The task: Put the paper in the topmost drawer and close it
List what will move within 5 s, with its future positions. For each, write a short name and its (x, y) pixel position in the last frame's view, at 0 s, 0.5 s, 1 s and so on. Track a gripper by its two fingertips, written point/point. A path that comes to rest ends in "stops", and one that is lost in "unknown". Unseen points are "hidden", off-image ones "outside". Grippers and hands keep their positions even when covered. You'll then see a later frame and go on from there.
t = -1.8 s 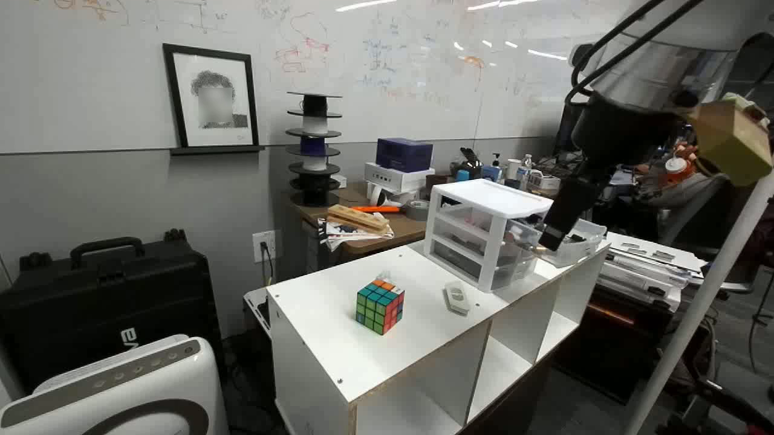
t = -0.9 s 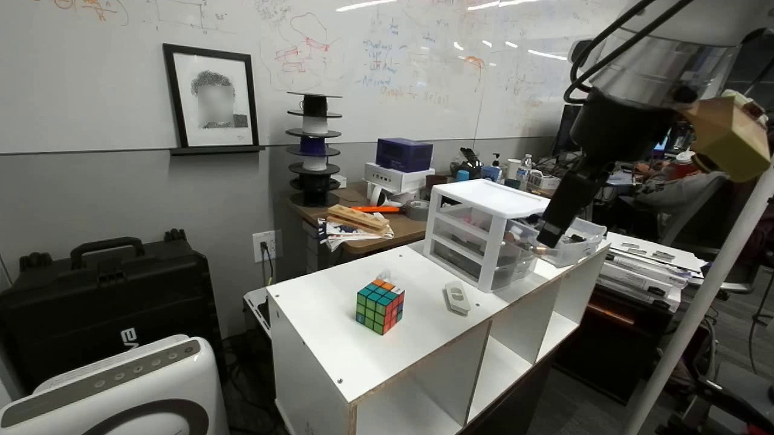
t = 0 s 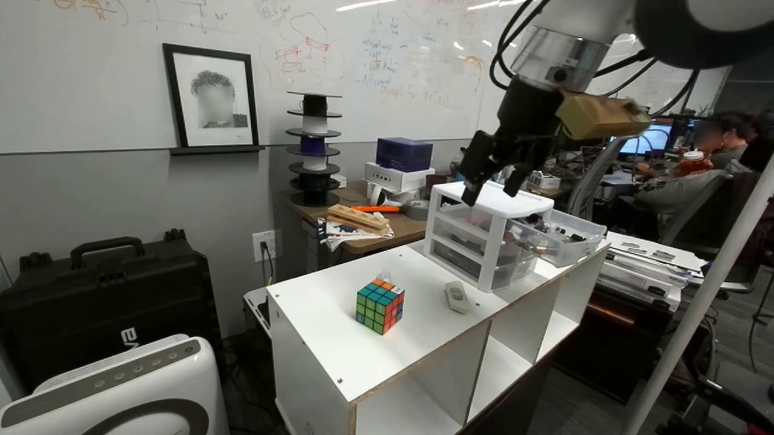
crumpled paper: (385, 283) (385, 283) (385, 283) (385, 283) (383, 284) (383, 282) (405, 279) (423, 249) (467, 215) (536, 168) (596, 142)
gripper: (506, 195)/(468, 205) (444, 212)/(403, 210) (414, 252)/(371, 250) (410, 280)/(368, 281) (397, 288)/(360, 289) (381, 293)/(368, 294) (408, 289)/(401, 291) (421, 245)/(414, 247) (455, 214)/(447, 216) (534, 170)/(526, 171) (595, 139)/(586, 139)

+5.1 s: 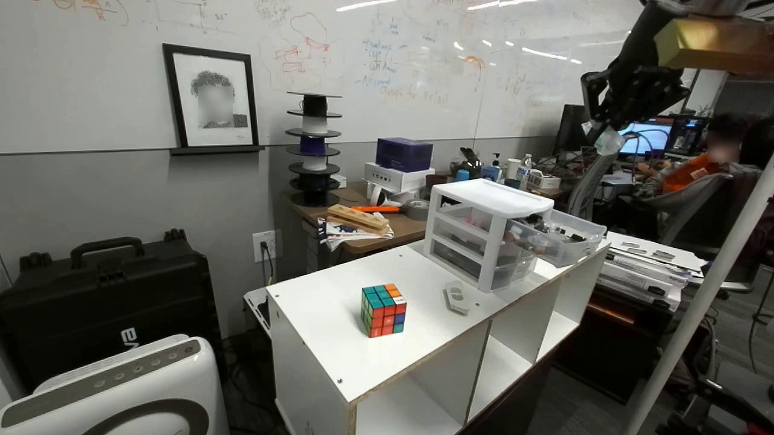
crumpled paper: (603, 139) (592, 168) (553, 195) (524, 210) (531, 212) (547, 211) (562, 210) (555, 225) stops
gripper: (600, 142)/(592, 141) (596, 168)/(589, 167) (552, 197)/(545, 195) (510, 215)/(504, 213) (555, 219)/(548, 217) (576, 192)/(568, 191) (583, 206)/(575, 205) (566, 199)/(550, 199) (569, 197)/(528, 196) (551, 185)/(505, 192) (505, 174)/(460, 184)

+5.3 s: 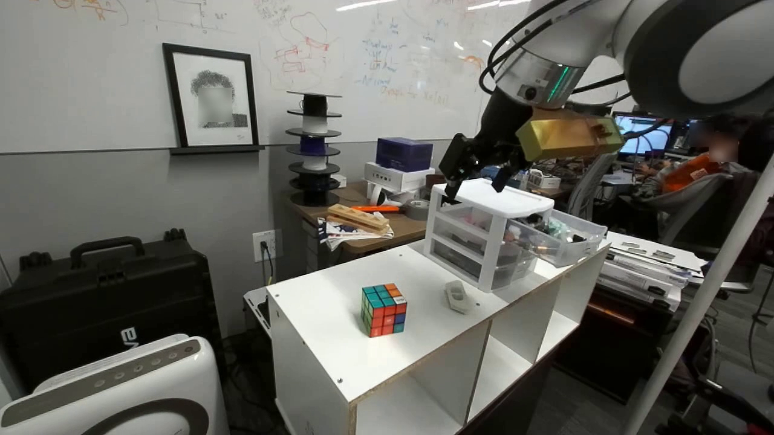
flat gray plastic piece: (456, 298) (456, 298) (456, 298) (456, 298) (456, 298) (456, 298) (455, 299) (454, 299) (452, 296) (448, 276) (448, 234)
gripper: (493, 190)/(450, 197) (464, 237)/(420, 233) (469, 260)/(423, 255) (487, 270)/(442, 268) (477, 278)/(433, 278) (480, 294)/(436, 296) (472, 298)/(444, 301) (464, 298)/(446, 301) (458, 300)/(440, 305) (451, 276)/(432, 282) (449, 231)/(427, 237)

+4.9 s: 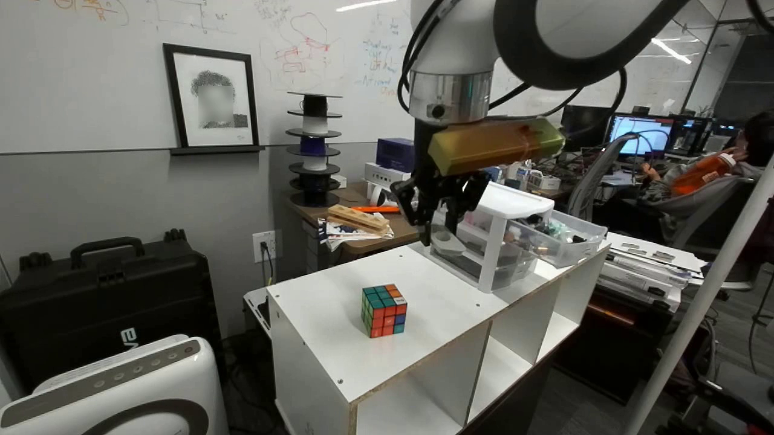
flat gray plastic piece: (445, 240) (478, 194) (531, 147) (584, 132) (603, 144) (584, 163) (549, 194) (534, 213) (579, 231) (572, 197) (573, 191)
gripper: (447, 237)/(425, 243) (476, 192)/(453, 197) (529, 138)/(505, 140) (588, 130)/(563, 131) (616, 148)/(592, 147) (581, 169)/(561, 165) (540, 204)/(522, 201) (534, 211)/(515, 210) (579, 228)/(560, 229) (572, 193)/(553, 192) (574, 188)/(555, 186)

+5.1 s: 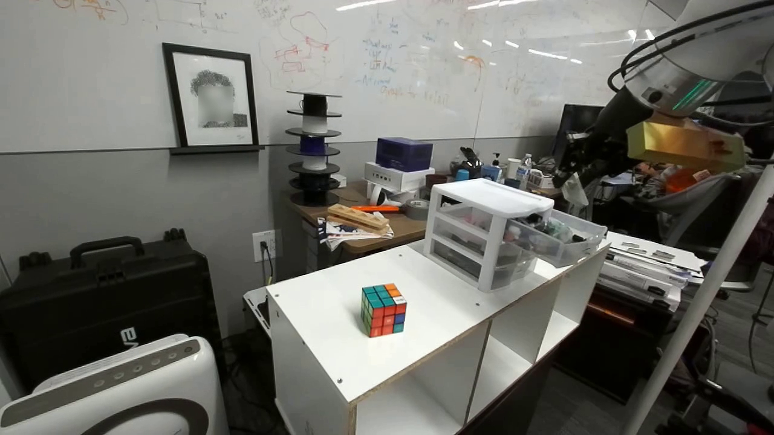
crumpled paper: (553, 230) (555, 230) (556, 231) (556, 231) (556, 231) (556, 231) (556, 231) (547, 228) (532, 224) (519, 221) (514, 219)
flat gray plastic piece: (573, 191) (574, 212) (574, 225) (574, 225) (574, 225) (574, 225) (574, 225) (565, 222) (550, 218) (537, 215) (532, 213)
clear plastic drawer: (554, 237) (554, 237) (554, 237) (554, 237) (554, 237) (554, 237) (554, 237) (543, 233) (526, 226) (510, 219) (505, 217)
gripper: (574, 188)/(555, 186) (590, 197)/(557, 197) (599, 194)/(555, 194) (588, 201)/(541, 204) (595, 225)/(547, 235) (630, 233)/(585, 250) (671, 237)/(625, 253) (671, 253)/(635, 263) (593, 239)/(586, 240) (571, 231)/(569, 231) (566, 217)/(565, 217)

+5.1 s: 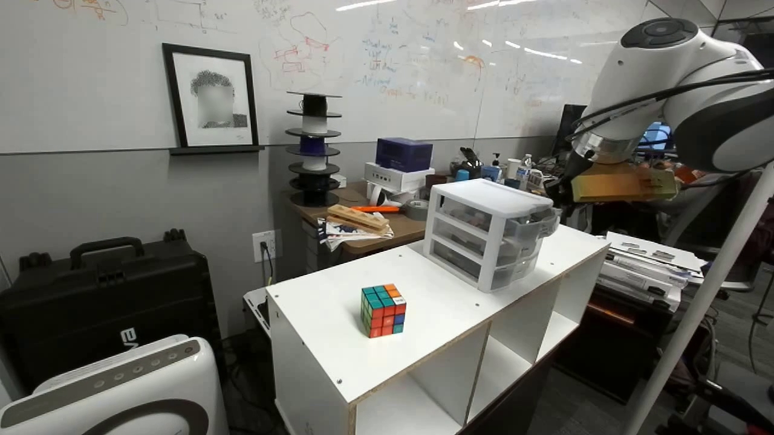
gripper: (564, 214)/(564, 214) (555, 205)/(554, 205) (563, 191)/(563, 191) (564, 199)/(564, 199) (556, 228)/(555, 228) (587, 245)/(587, 245) (589, 250)/(589, 250) (610, 252)/(610, 252) (596, 241)/(596, 241) (587, 245)/(586, 245) (568, 230)/(567, 230)

